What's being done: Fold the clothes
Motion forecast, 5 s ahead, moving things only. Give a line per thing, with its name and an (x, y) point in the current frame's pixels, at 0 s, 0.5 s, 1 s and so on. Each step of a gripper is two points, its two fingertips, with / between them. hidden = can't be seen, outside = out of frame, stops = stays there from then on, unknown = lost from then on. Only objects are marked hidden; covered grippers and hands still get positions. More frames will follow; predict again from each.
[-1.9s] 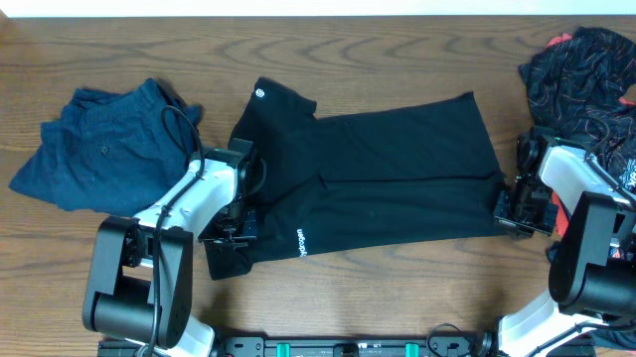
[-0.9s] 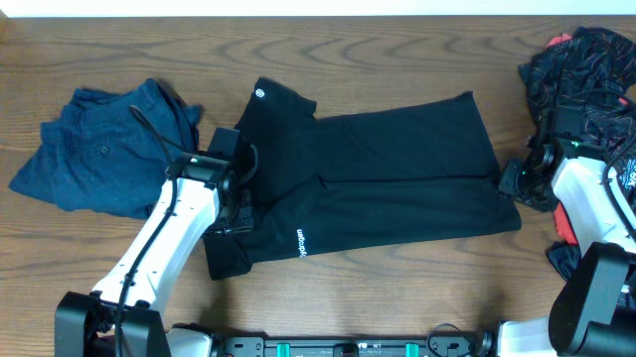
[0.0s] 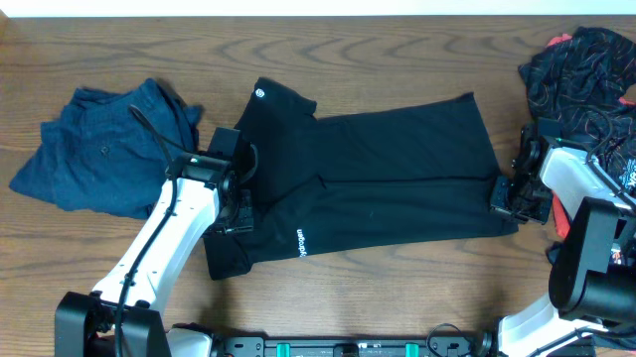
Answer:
black T-shirt with white logo: (360, 183) (370, 193) (370, 193) (370, 193) (370, 193) (370, 193) (370, 193) (365, 187) stops
robot's left gripper: (214, 226)/(241, 224) (214, 226)/(241, 224) (214, 203)/(248, 202) (247, 114)/(284, 117) (248, 93)/(282, 94) (256, 113)/(287, 114) (284, 122)/(290, 123) (270, 117)/(273, 117) (273, 121)/(276, 121) stops
robot's right gripper: (510, 220)/(510, 220) (530, 246)/(530, 246) (516, 212)/(542, 224) (502, 191)/(529, 203) (500, 192)/(528, 204) (500, 192)/(528, 204) (501, 185)/(529, 197) (509, 147)/(529, 154) (480, 117)/(500, 122) (477, 112)/(499, 117) (478, 114)/(478, 114)

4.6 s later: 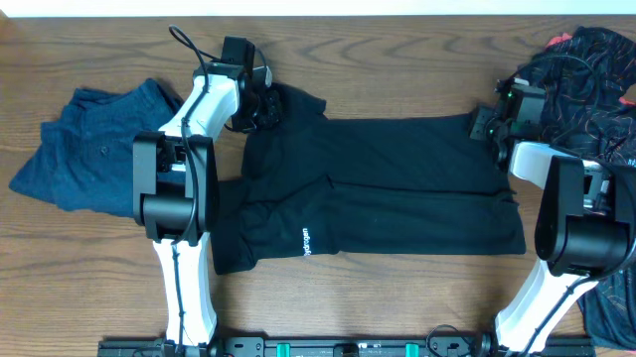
black T-shirt with white logo: (364, 185) (364, 185) (364, 186) (362, 201) (361, 212) (360, 217) (360, 223) stops
robot's left gripper: (274, 123)/(277, 122) (274, 123)/(277, 123) (272, 126)/(273, 125) (265, 144)/(266, 144) (259, 177)/(260, 177) (260, 197)/(261, 196) (268, 232)/(269, 232) (250, 240)/(256, 241) (272, 200)/(281, 200) (307, 202)/(321, 203) (306, 207)/(319, 207)
robot's right gripper: (475, 111)/(497, 116) (479, 114)/(479, 114) (491, 126)/(491, 126) (515, 137)/(515, 137) (520, 180)/(520, 180) (524, 185)/(524, 185) (525, 197)/(525, 197) (526, 202)/(532, 203) (500, 191)/(508, 193) (489, 199)/(499, 201) (487, 203)/(499, 206)

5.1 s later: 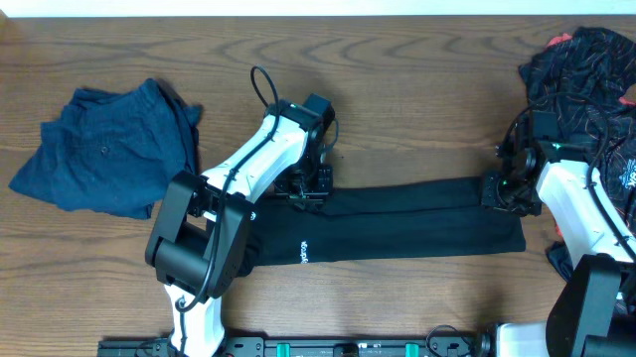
robot's left gripper: (306, 207)/(320, 207) (307, 211)/(308, 211) (335, 202)/(336, 202) (345, 219)/(349, 220) (341, 207)/(349, 209) (316, 196)/(319, 196) (334, 222)/(336, 222) (336, 223)/(348, 225) (308, 197)/(330, 201) (271, 209)/(293, 209) (260, 224)/(282, 223)
robot's right gripper: (487, 203)/(499, 206) (487, 202)/(499, 205) (486, 202)/(500, 205) (486, 204)/(500, 207) (485, 204)/(500, 208) (485, 204)/(501, 208) (485, 205)/(501, 208) (485, 206)/(501, 209) (484, 205)/(501, 209) (487, 209)/(510, 214) (502, 212)/(526, 218)

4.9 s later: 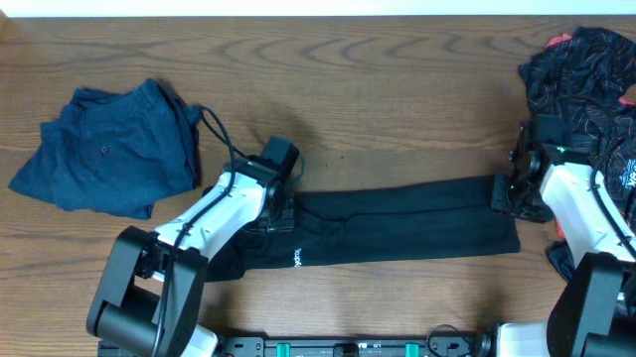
black T-shirt with white logo: (355, 226) (353, 224) (353, 224) (354, 224) (387, 218) (367, 222) (358, 223) (350, 224) stops
robot's left gripper: (262, 224)/(284, 224) (256, 223)/(278, 222) (257, 223)/(278, 222) (256, 205)/(284, 203) (254, 195)/(283, 192) (253, 195)/(283, 193) (253, 198)/(283, 195) stops
robot's right gripper: (501, 208)/(525, 214) (488, 211)/(514, 219) (489, 212)/(494, 214) (499, 210)/(499, 211) (541, 189)/(541, 190) (465, 187)/(466, 187) (428, 193)/(429, 193) (401, 199)/(408, 197) (387, 205)/(401, 200) (395, 206)/(409, 201) (391, 219)/(404, 215)

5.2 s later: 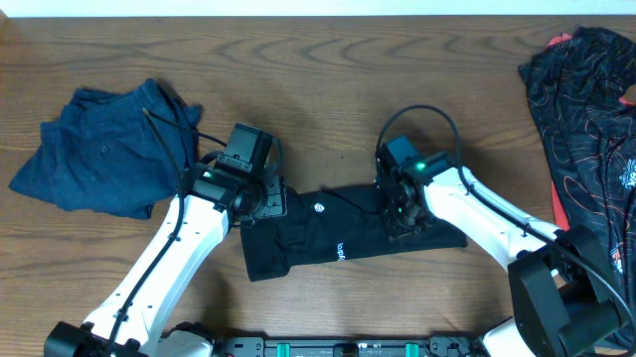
black T-shirt with white logo: (349, 224) (349, 224) (349, 224) (349, 224) (349, 224) (349, 224) (344, 231) (345, 231) (347, 231) (349, 231) (305, 218)
robot's left gripper: (253, 202)/(283, 199) (253, 202)/(283, 199) (253, 202)/(283, 200) (253, 202)/(283, 200) (253, 202)/(283, 200) (253, 202)/(283, 200) (253, 202)/(283, 199) (249, 207)/(284, 203) (251, 226)/(285, 223) (275, 231)/(288, 230) (233, 222)/(235, 221)
robot's right gripper: (398, 232)/(398, 232) (391, 237)/(395, 236) (377, 245)/(382, 242) (387, 232)/(396, 228) (393, 244)/(403, 239) (397, 240)/(397, 240) (377, 255)/(382, 251) (384, 236)/(393, 231) (382, 214)/(395, 208) (382, 214)/(396, 208) (418, 205)/(435, 202)

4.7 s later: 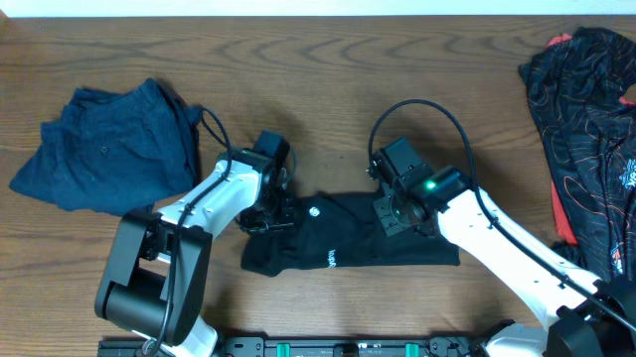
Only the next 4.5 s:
black T-shirt with white logo: (348, 231) (276, 209) (287, 210) (306, 214) (312, 215) stops
robot's left gripper: (279, 232)/(281, 232) (206, 191)/(207, 190) (243, 196)/(245, 195) (295, 200)/(298, 201) (307, 212)/(323, 217) (250, 173)/(271, 173) (218, 173)/(241, 167) (239, 187)/(260, 181) (265, 196)/(287, 194) (267, 205)/(289, 203)
robot's right gripper: (387, 215)/(400, 209) (430, 203)/(447, 201) (413, 213)/(427, 211) (406, 216)/(420, 213) (405, 216)/(419, 213) (376, 183)/(391, 178) (307, 165)/(328, 150) (328, 182)/(328, 182) (337, 189)/(340, 187) (347, 193)/(351, 190)

